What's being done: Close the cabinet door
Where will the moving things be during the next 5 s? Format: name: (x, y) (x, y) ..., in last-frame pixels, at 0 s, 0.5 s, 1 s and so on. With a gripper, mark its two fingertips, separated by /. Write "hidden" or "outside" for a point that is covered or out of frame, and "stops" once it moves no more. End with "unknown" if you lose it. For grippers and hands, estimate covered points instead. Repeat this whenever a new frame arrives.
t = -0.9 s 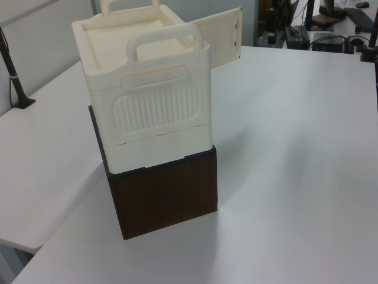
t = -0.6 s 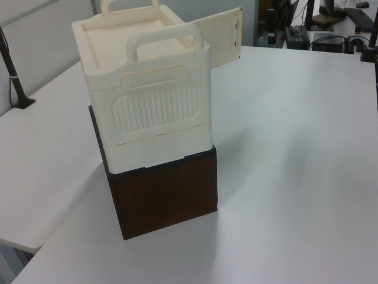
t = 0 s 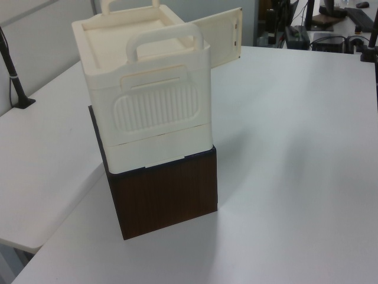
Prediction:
cream cabinet door: (210, 43) (210, 43) (210, 43) (210, 43) (210, 43) (220, 53) (207, 65) (199, 71) hidden hidden hidden
gripper: (281, 31)/(272, 44) (276, 33)/(272, 38) (265, 28)/(265, 28) outside (224, 10)/(224, 10) (229, 29)/(228, 29) (230, 30)/(230, 30) (221, 39)/(221, 39) (197, 54)/(197, 55) (193, 54)/(193, 54) (191, 53)/(191, 53)

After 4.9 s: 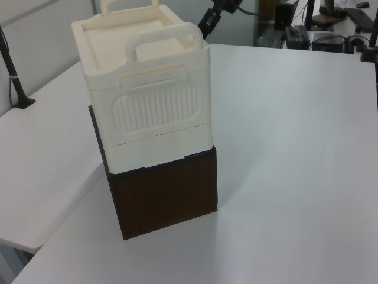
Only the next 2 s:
gripper: (190, 52)/(190, 52) (220, 66)/(220, 66) (264, 50)/(264, 50) (274, 45)/(274, 45) (277, 41)/(274, 49)

